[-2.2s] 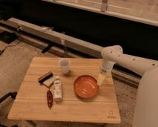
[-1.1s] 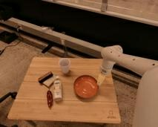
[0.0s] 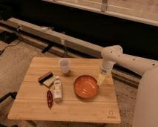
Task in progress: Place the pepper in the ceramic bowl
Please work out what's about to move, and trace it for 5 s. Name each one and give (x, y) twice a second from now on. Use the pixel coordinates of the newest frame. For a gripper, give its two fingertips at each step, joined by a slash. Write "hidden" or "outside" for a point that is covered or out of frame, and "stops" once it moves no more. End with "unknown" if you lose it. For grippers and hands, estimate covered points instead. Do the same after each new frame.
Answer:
robot's right gripper: (99, 85)/(103, 74) (99, 86)/(103, 74) (94, 92)/(98, 77) (81, 104)/(83, 86) (65, 105)/(67, 86) (64, 105)/(66, 87) (62, 106)/(64, 87) (47, 112)/(48, 92) (46, 114)/(46, 95) (47, 113)/(47, 95) (49, 110)/(49, 94)

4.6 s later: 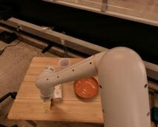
dark red pepper: (50, 99) hidden hidden (51, 98) (51, 98) (51, 98) (51, 98) (51, 98) (50, 100) (52, 96) (58, 88)
robot's right gripper: (47, 113)/(47, 95) (50, 110)/(50, 93) (52, 109)/(52, 93) (49, 113)/(49, 96) (49, 112)/(49, 95) (48, 110)/(49, 94) (48, 111)/(48, 95) (49, 108)/(49, 98) (49, 104)/(50, 102) (49, 101)/(49, 100) (51, 90)/(51, 89)

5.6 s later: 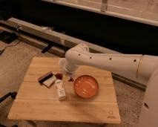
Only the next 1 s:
dark red pepper: (64, 78) (75, 84) (82, 84)
robot's right gripper: (64, 79)/(64, 78) (74, 87)/(75, 84) (81, 92)/(84, 82)

